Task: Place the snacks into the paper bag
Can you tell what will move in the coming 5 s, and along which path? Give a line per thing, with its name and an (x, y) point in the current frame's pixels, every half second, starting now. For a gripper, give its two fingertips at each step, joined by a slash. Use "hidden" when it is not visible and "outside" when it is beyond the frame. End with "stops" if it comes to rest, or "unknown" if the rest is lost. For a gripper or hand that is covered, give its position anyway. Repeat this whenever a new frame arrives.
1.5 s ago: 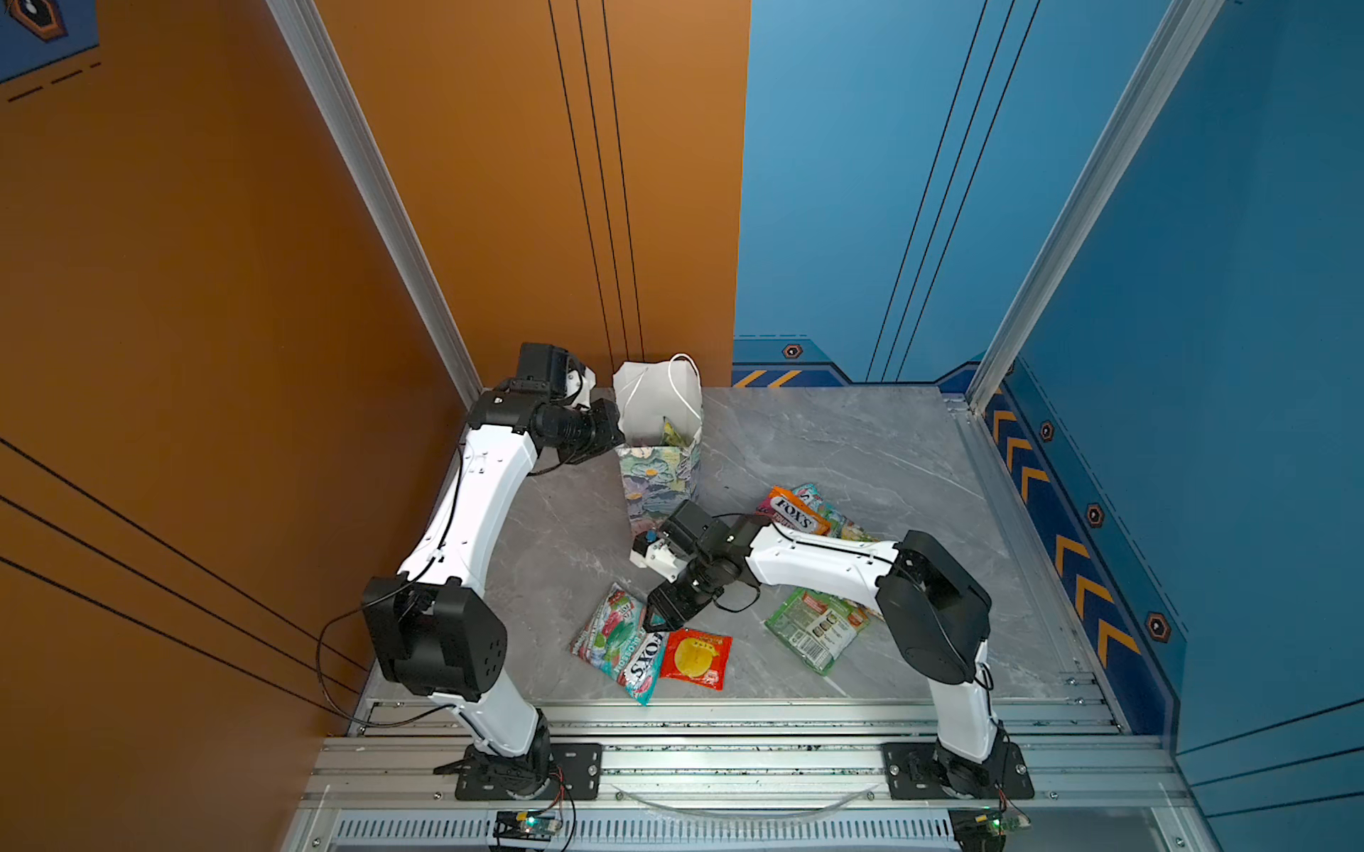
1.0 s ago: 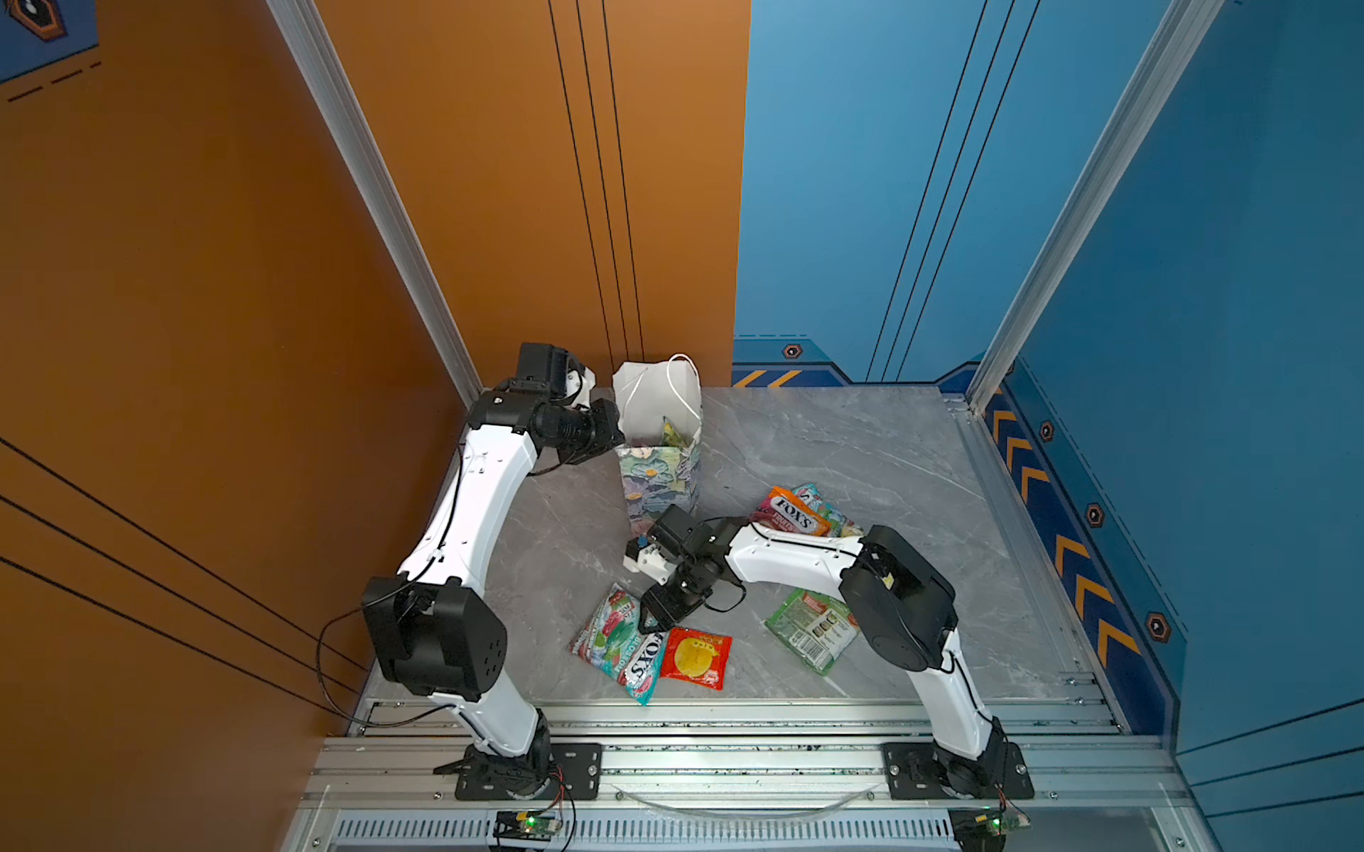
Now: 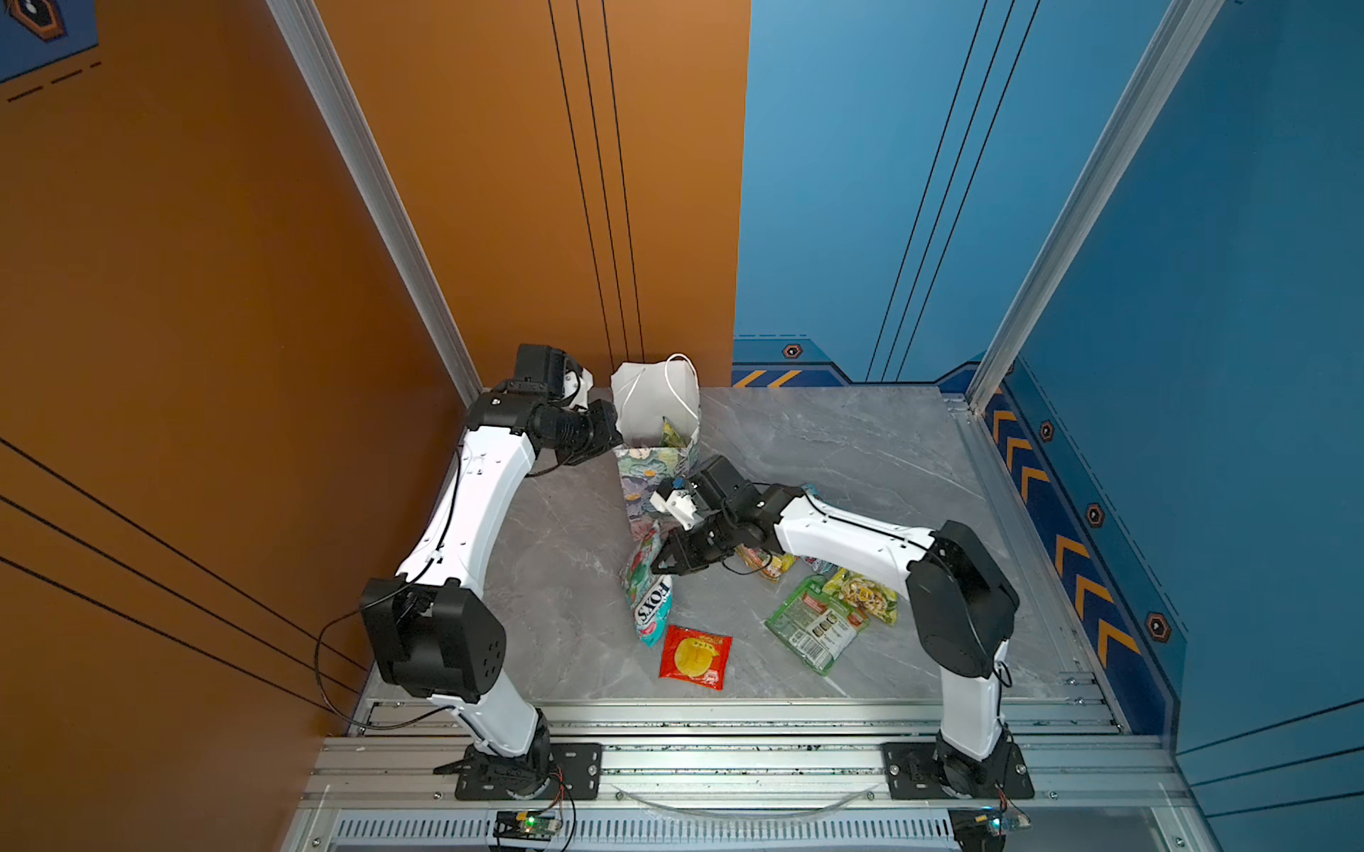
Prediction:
teal Fox's candy bag: (648, 586) (703, 540) (758, 494) (775, 440) (736, 375) (697, 309) (697, 335) (697, 361) (692, 375) (679, 372) (672, 370)
right gripper: (652, 564)/(656, 571) (709, 519)/(712, 526) (765, 474)/(768, 481) (784, 423)/(785, 430) (744, 363)/(745, 370) (705, 302)/(705, 311) (705, 325)/(705, 333) (704, 347)/(704, 355) (698, 359)/(698, 367) (684, 356)/(686, 364) (677, 355)/(679, 363)

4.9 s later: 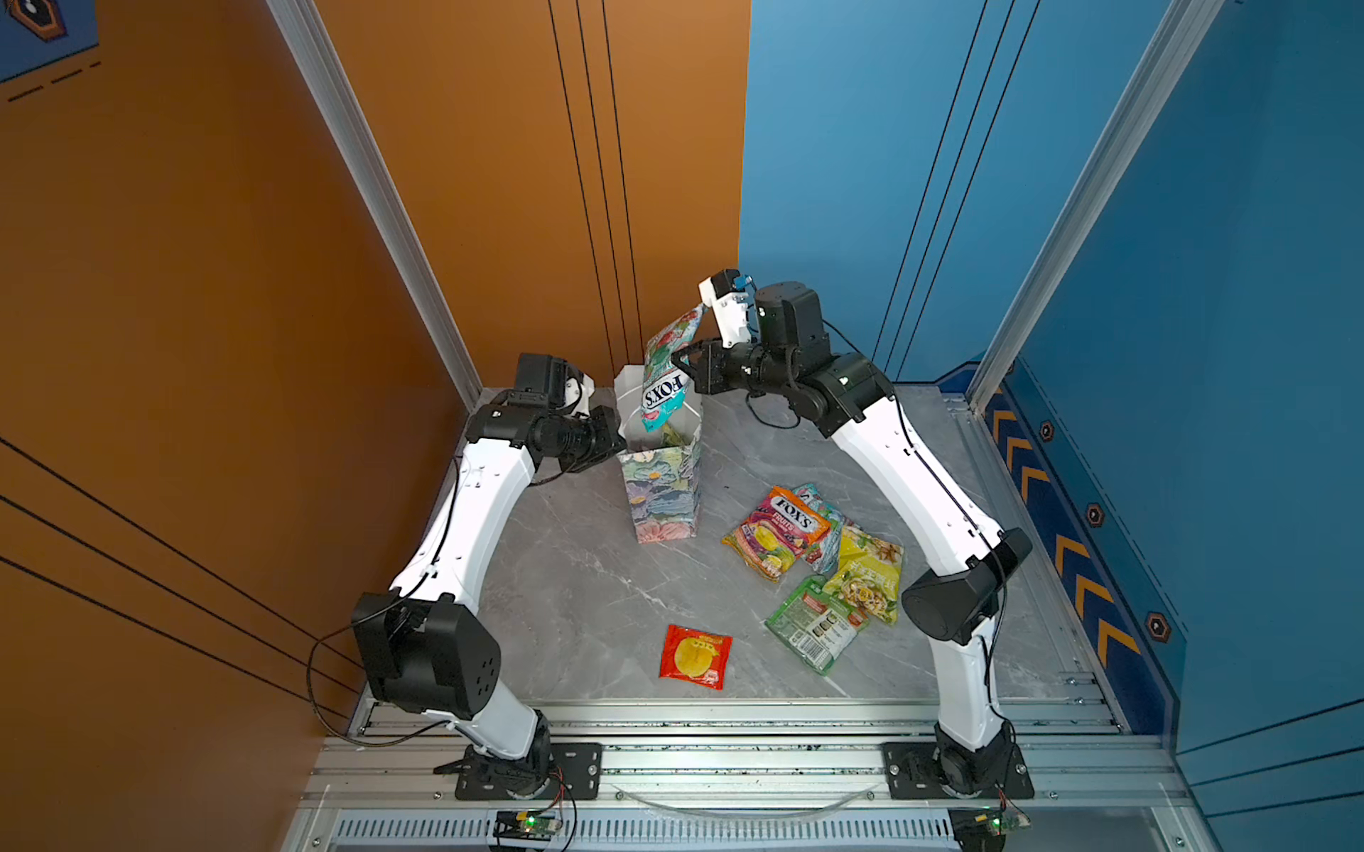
teal Fox's candy bag: (669, 368) (686, 375) (702, 382) (707, 392) (696, 408) (684, 424) (673, 434) stops
right gripper: (674, 354)/(676, 362) (691, 360)/(692, 369) (708, 367)/(708, 375) (713, 374)/(713, 383) (699, 382)/(700, 392) (685, 391)/(687, 401) (679, 389)/(685, 405) (710, 386)/(718, 407) (804, 490)/(812, 507) (799, 539)/(810, 554) (793, 543)/(805, 558)

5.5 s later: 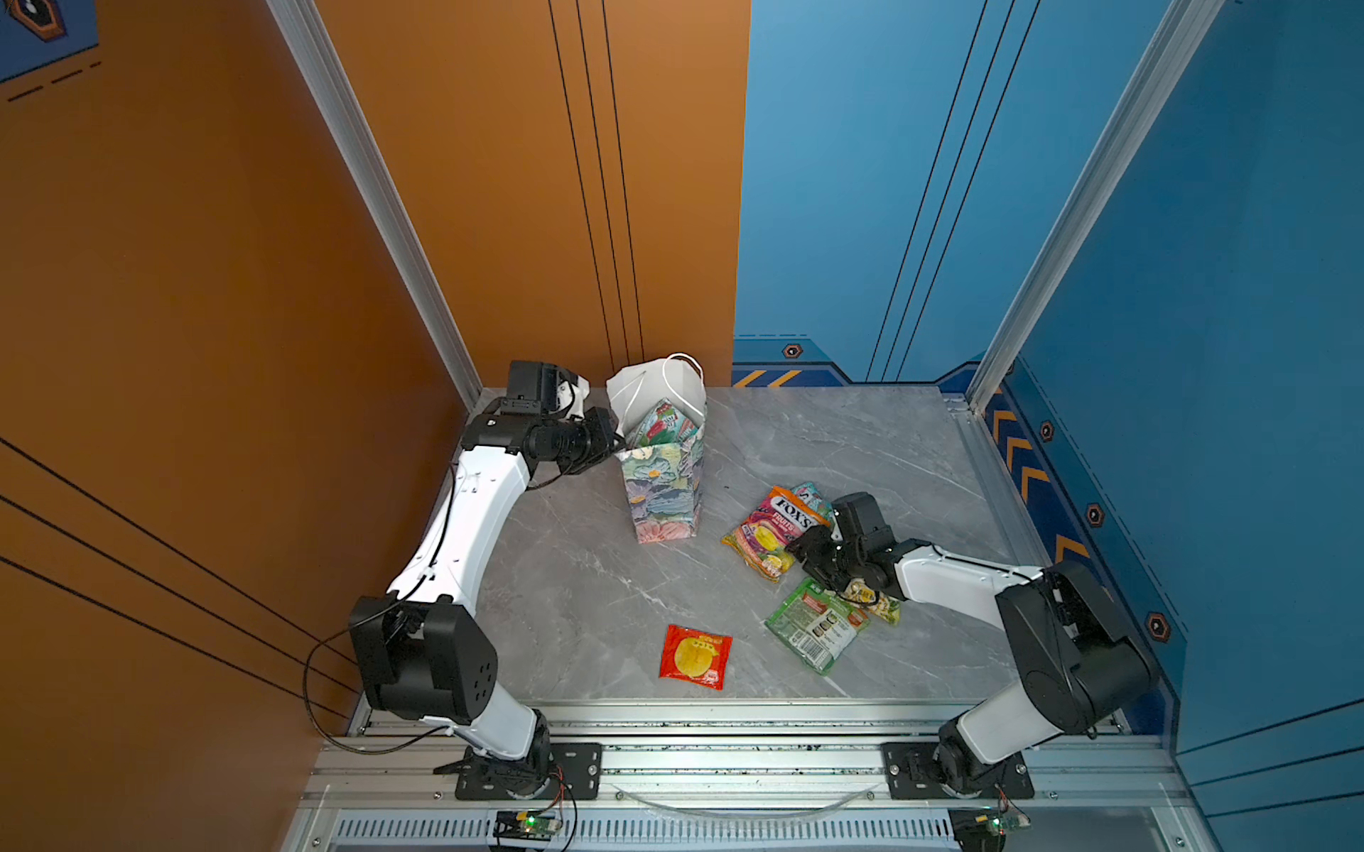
orange Fox's candy bag: (778, 532) (773, 529) (770, 513) (776, 485) (767, 424) (732, 350) (687, 349) (684, 359) (660, 383) (643, 403) (645, 421)
right gripper: (786, 547)/(799, 562) (780, 540)/(787, 549) (777, 521)/(781, 528) (781, 493)/(785, 500) (773, 435)/(777, 441) (742, 365)/(744, 371) (698, 364)/(700, 370) (695, 375)/(697, 382) (676, 393)/(678, 400) (661, 407)/(663, 414) (656, 408)/(664, 422)

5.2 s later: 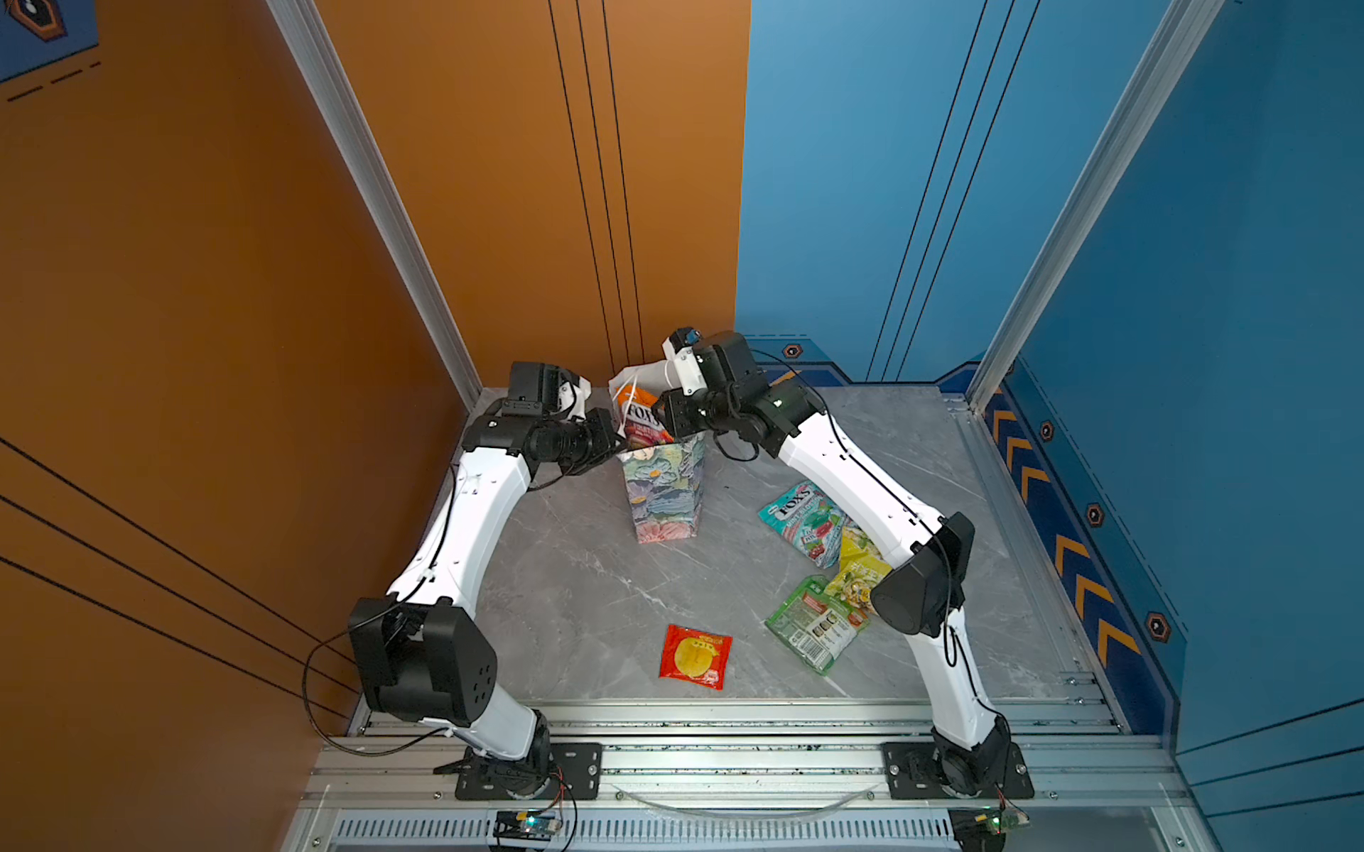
yellow snack bag: (865, 575) (865, 575) (865, 575) (865, 575) (865, 575) (865, 575) (860, 565) (859, 560) (857, 556) (857, 545) (859, 504)
right gripper: (654, 405)/(667, 424) (710, 371)/(720, 394) (818, 466)/(827, 488) (863, 532)/(873, 549) (879, 571)/(892, 586) (880, 581)/(895, 598) (880, 581)/(892, 597) (874, 579)/(884, 592) (870, 573)/(876, 579) (876, 569)/(880, 575) (876, 524)/(880, 530)

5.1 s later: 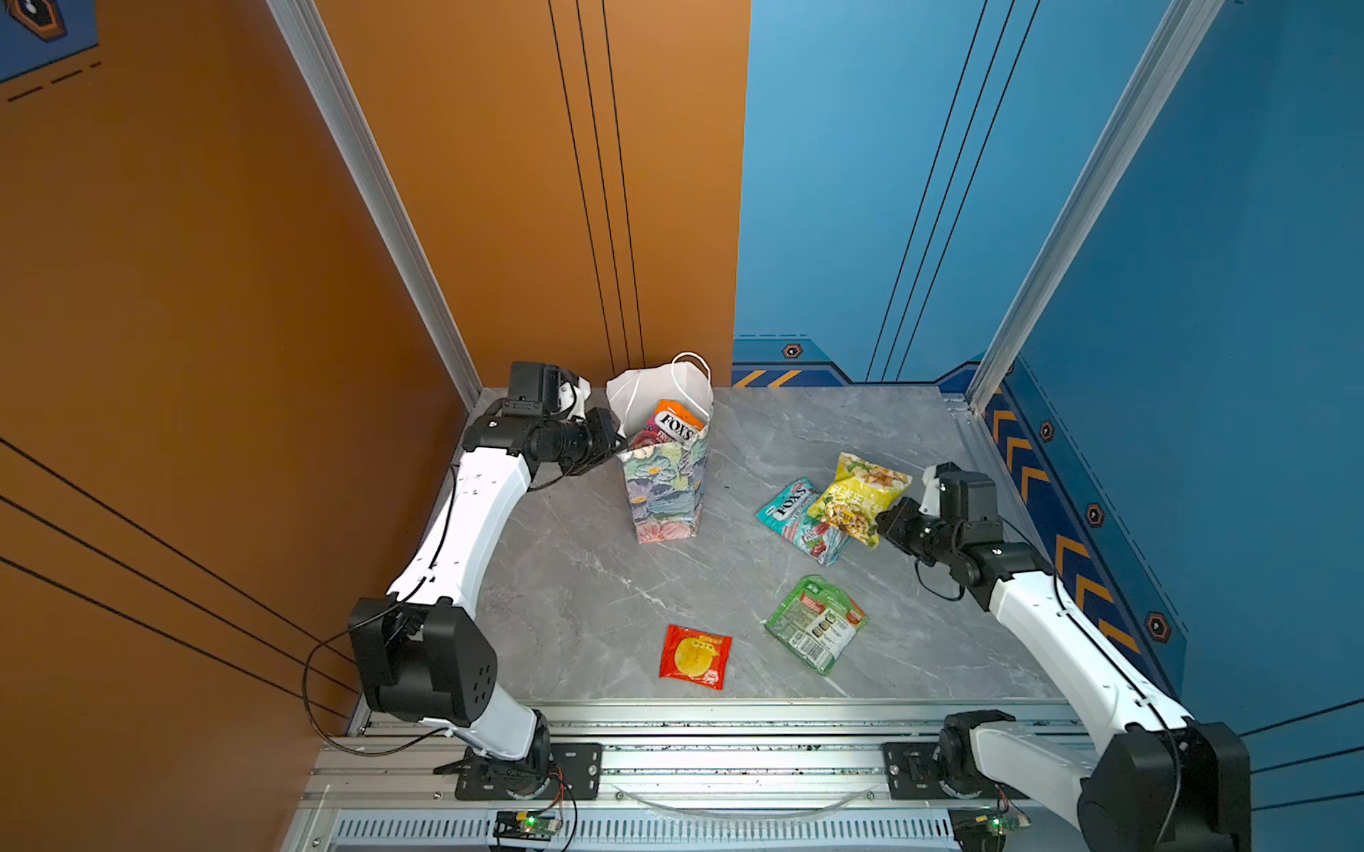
yellow snack bag: (859, 498) (814, 428) (733, 364) (689, 350) (683, 371) (659, 391) (655, 420) stops
right gripper: (876, 518)/(880, 524) (838, 447)/(840, 454) (764, 383)/(766, 390) (718, 367)/(720, 373) (710, 382)/(712, 388) (686, 395)/(688, 403) (675, 398)/(681, 415) (724, 387)/(734, 406) (805, 441)/(816, 460) (851, 499)/(862, 515) (829, 514)/(841, 527)

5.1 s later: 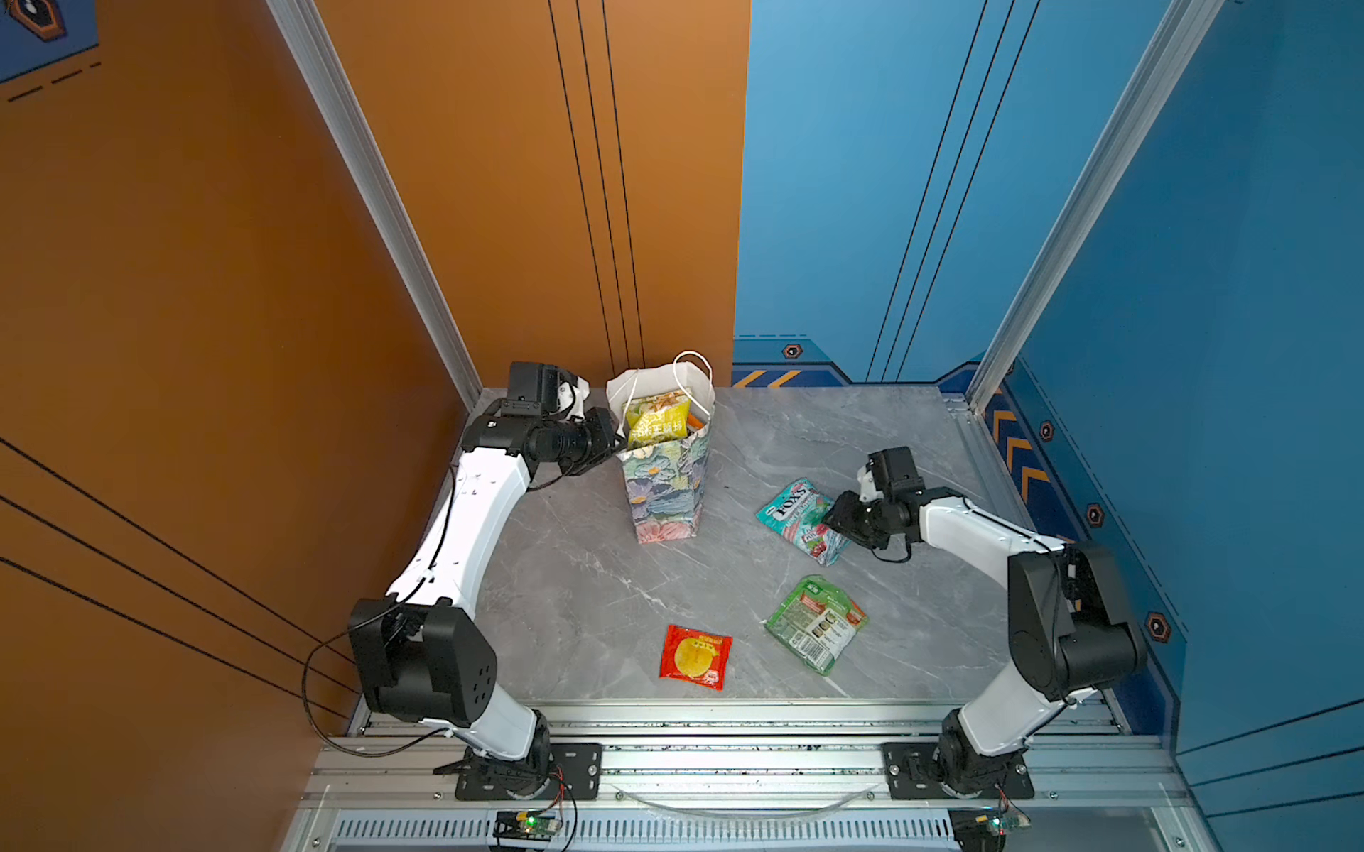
teal Fox's candy bag: (810, 522) (810, 522) (810, 521) (805, 517) (799, 513) (796, 512) (792, 503) (791, 455) (759, 379) (695, 334) (663, 375)
right gripper: (823, 518)/(835, 530) (797, 505)/(810, 520) (824, 494)/(838, 508) (819, 501)/(835, 513) (812, 500)/(828, 512) (806, 508)/(817, 517) (805, 496)/(809, 502) (798, 441)/(802, 447) (768, 366)/(772, 372) (705, 322)/(708, 328) (671, 360)/(674, 366)

